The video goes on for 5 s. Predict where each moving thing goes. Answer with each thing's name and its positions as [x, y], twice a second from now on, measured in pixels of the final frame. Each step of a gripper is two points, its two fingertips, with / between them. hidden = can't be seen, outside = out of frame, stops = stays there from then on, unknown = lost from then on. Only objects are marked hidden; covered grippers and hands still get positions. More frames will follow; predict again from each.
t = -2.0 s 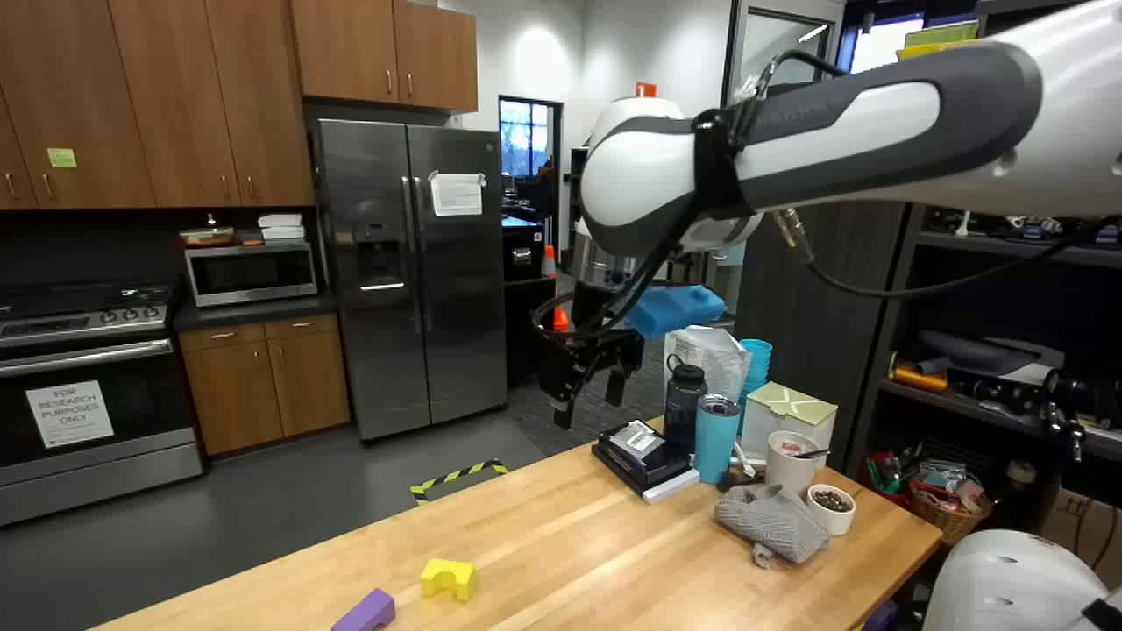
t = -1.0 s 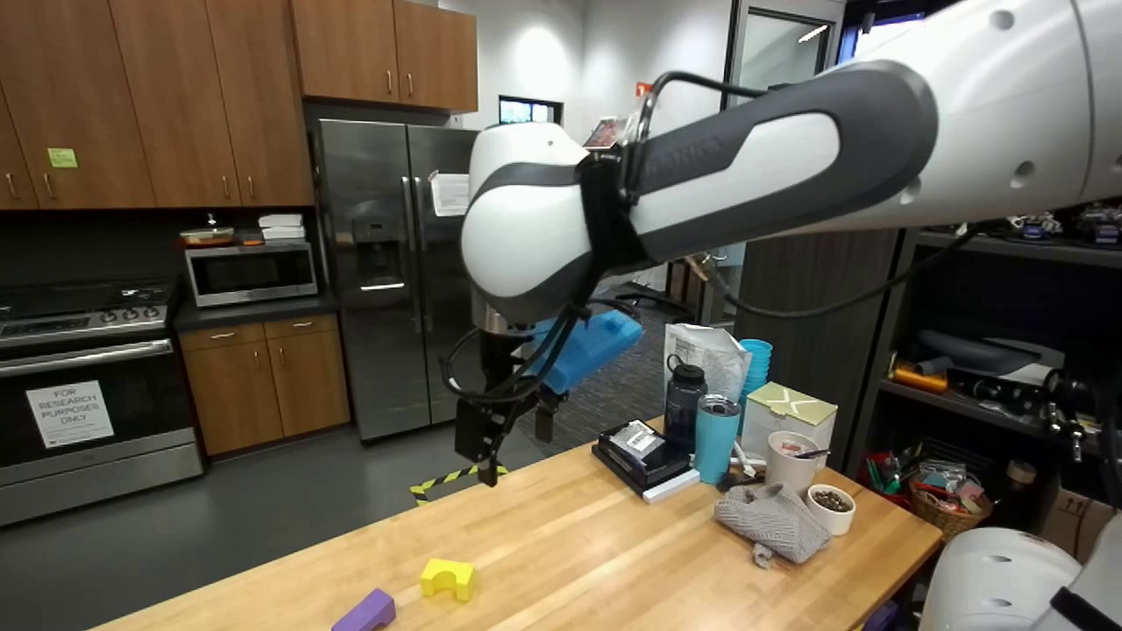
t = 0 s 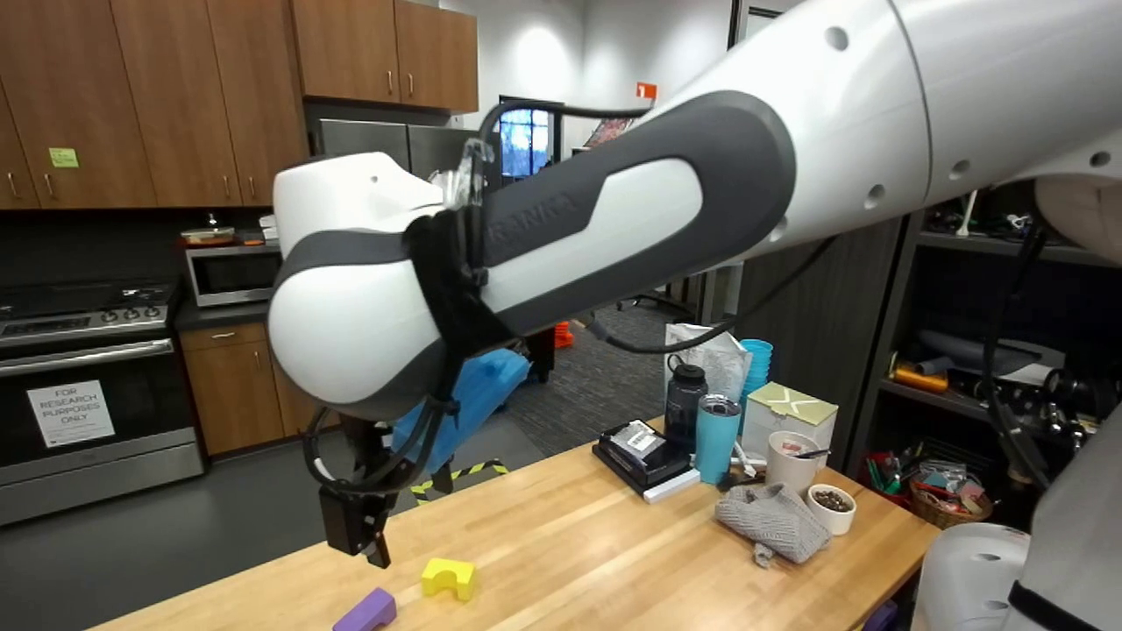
gripper: [441, 495]/[383, 561] [371, 511]/[310, 588] [362, 513]/[302, 590] [317, 529]/[270, 623] [254, 579]/outside [215, 595]/outside [194, 614]/outside [198, 629]/outside outside outside outside

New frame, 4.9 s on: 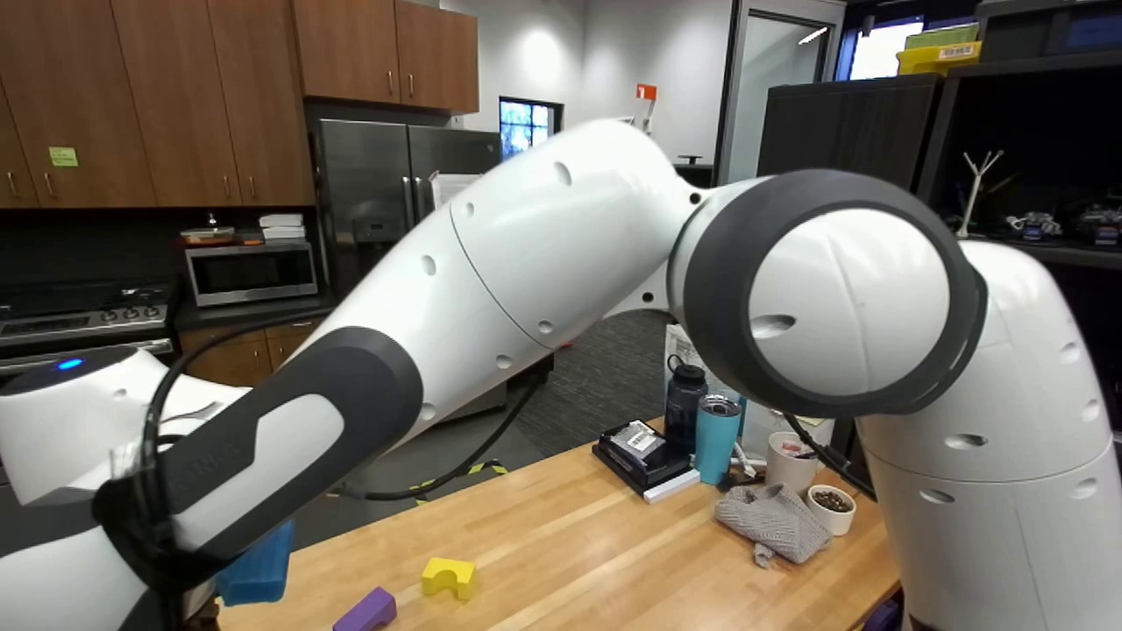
green cylinder block: hidden hidden hidden hidden hidden hidden hidden [202, 620] [247, 605] [313, 593] [350, 593]
gripper: outside outside outside outside outside outside outside [191, 628]/outside [239, 578]/[229, 610] [306, 554]/[298, 584] [352, 553]/[345, 583]

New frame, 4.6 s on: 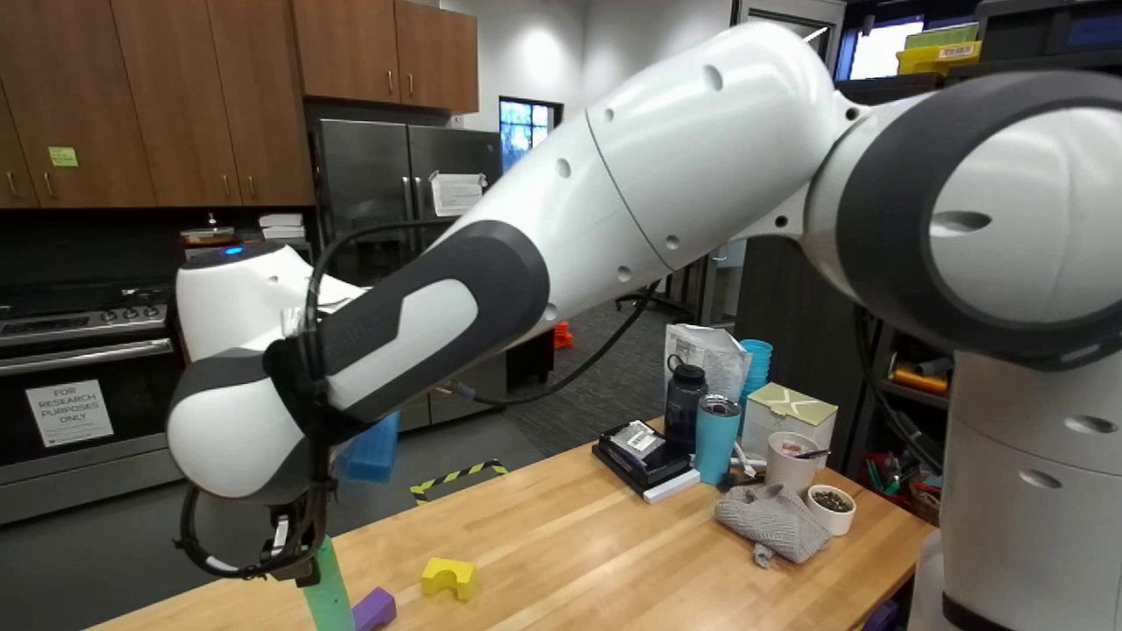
green cylinder block: [326, 591] [356, 594] [387, 597] [409, 601] [415, 608] [410, 611] [404, 611] [403, 612] [406, 610] [411, 610] [417, 610]
gripper: [316, 552]/[309, 581] [359, 555]/[353, 585] [388, 563]/[383, 593] [402, 569]/[398, 599] [407, 579]/[403, 610] [403, 591]/[397, 622] [395, 599]/[388, 629] [401, 594]/[393, 625] [404, 591]/[395, 621] [410, 589]/[402, 619] [417, 591]/[409, 621]

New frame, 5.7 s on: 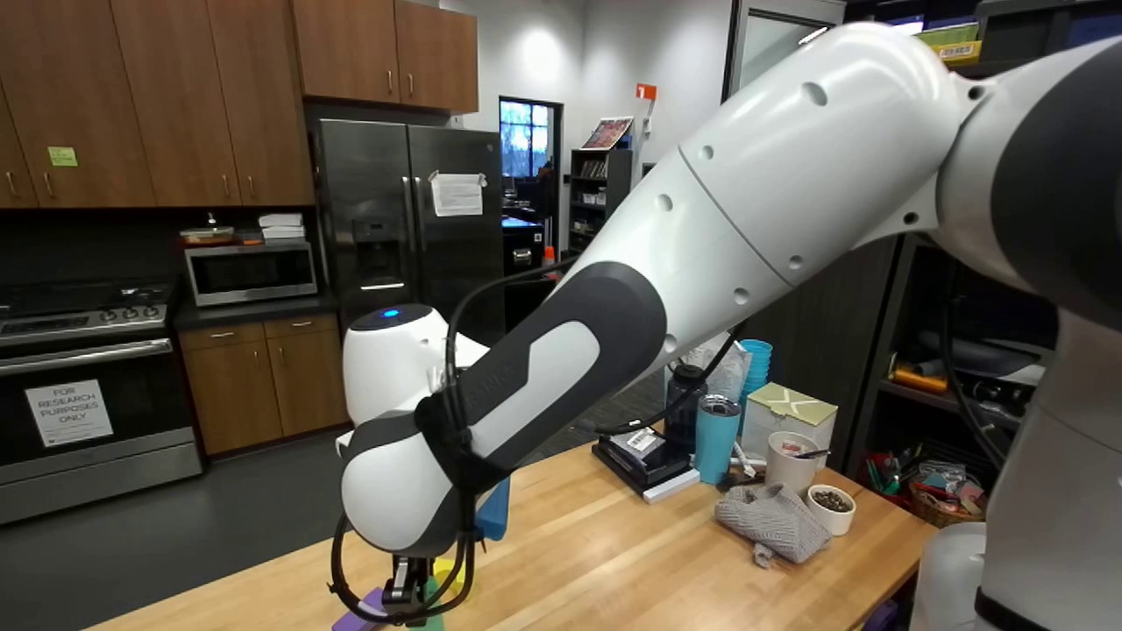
gripper: [425, 593]/[417, 623] [425, 590]/[417, 626] [426, 570]/outside [432, 524]/[413, 588] [466, 510]/[447, 569] [493, 532]/[477, 591] [507, 549]/[492, 610] [519, 564]/[505, 627] [520, 576]/outside [513, 584]/outside [516, 590]/outside

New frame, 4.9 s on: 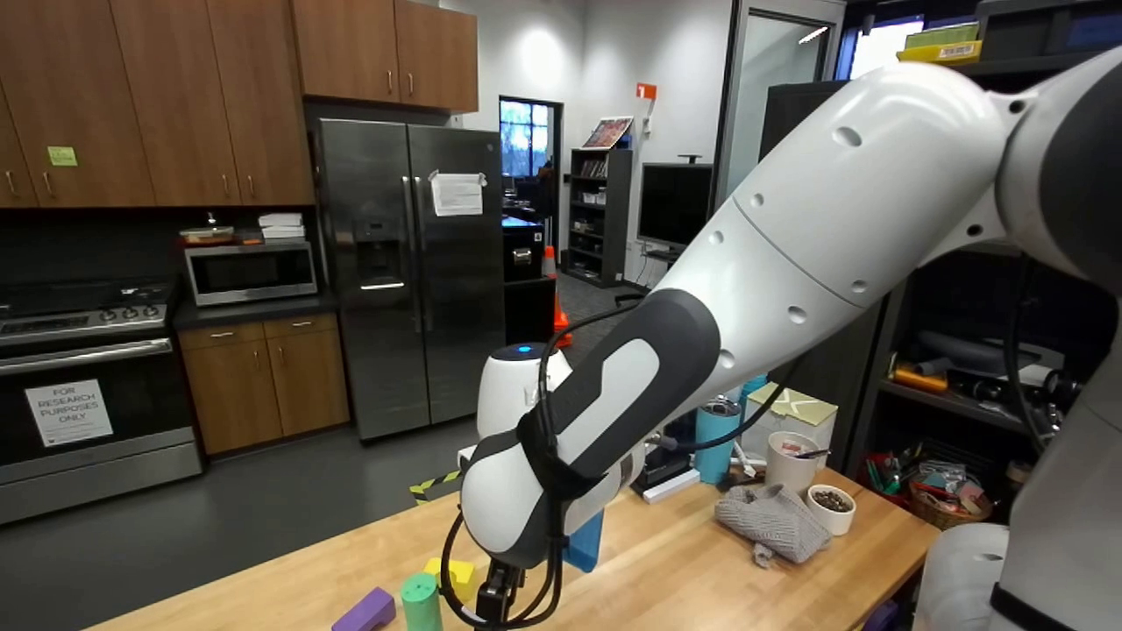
gripper: [514, 589]/outside [520, 593]/outside [522, 595]/outside [525, 595]/outside [529, 601]/outside [533, 616]/outside [534, 618]/outside [533, 617]/outside [535, 625]/outside [529, 623]/outside [525, 624]/outside

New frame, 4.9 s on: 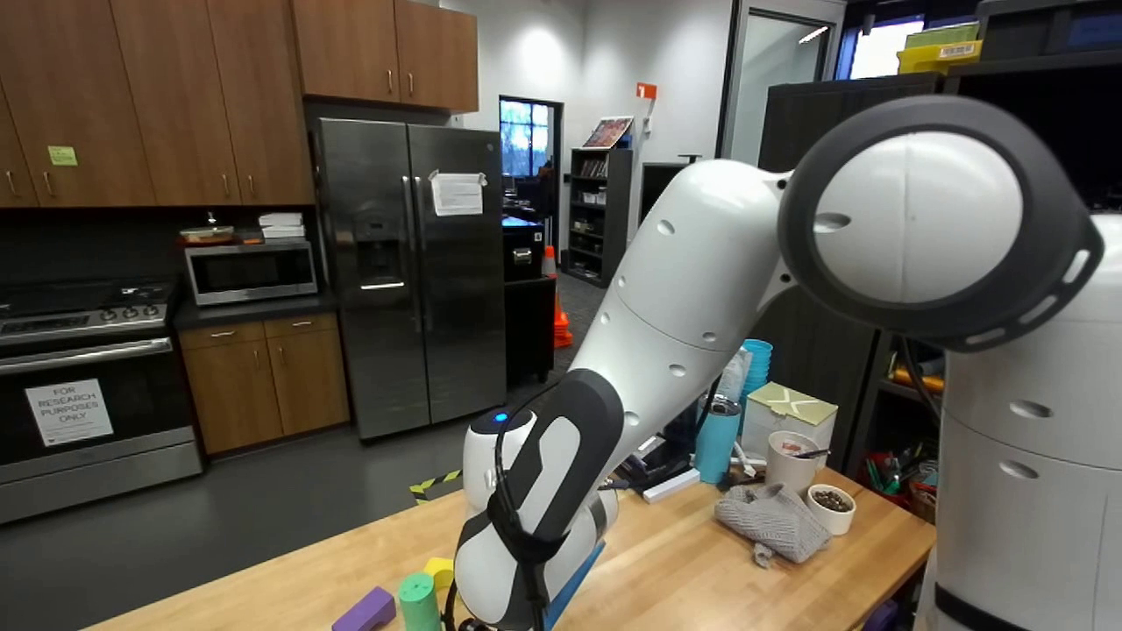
small yellow block: hidden hidden hidden hidden hidden hidden [502, 577] [498, 537] [492, 520] [485, 521] [479, 522]
gripper: [525, 624]/outside [524, 625]/outside [528, 624]/outside outside outside [517, 620]/outside [511, 574]/[493, 593] [509, 536]/[491, 555] [491, 501]/[473, 521] [486, 495]/[468, 519] [484, 508]/[468, 538]

